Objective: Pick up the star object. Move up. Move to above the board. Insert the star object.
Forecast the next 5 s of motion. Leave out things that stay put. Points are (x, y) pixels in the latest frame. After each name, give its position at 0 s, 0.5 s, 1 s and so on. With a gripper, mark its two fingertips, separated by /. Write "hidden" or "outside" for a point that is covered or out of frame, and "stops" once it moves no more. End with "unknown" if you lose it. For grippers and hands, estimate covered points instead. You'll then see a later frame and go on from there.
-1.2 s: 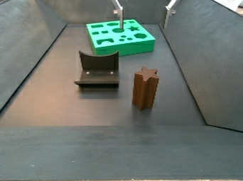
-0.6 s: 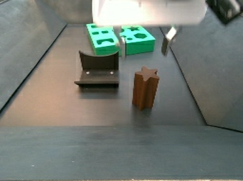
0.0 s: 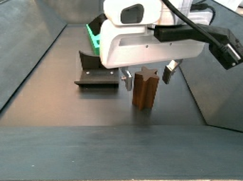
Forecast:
brown star peg: (145, 88) (143, 86) (143, 85) (143, 78) (144, 63) (141, 40) (141, 15) (142, 3) (144, 0) hidden hidden
gripper: (130, 87)/(162, 82) (138, 84)/(152, 82) (139, 85)/(153, 82) (138, 78)/(152, 76) (138, 61)/(154, 59) (136, 32)/(154, 32) outside outside outside outside outside

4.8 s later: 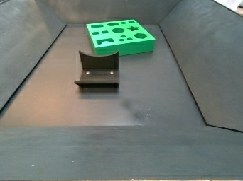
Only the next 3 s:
brown star peg: hidden hidden hidden (134, 1) (134, 5) (134, 12) (136, 16)
gripper: outside outside outside outside outside (129, 6)/(135, 8) (132, 9)/(137, 12)

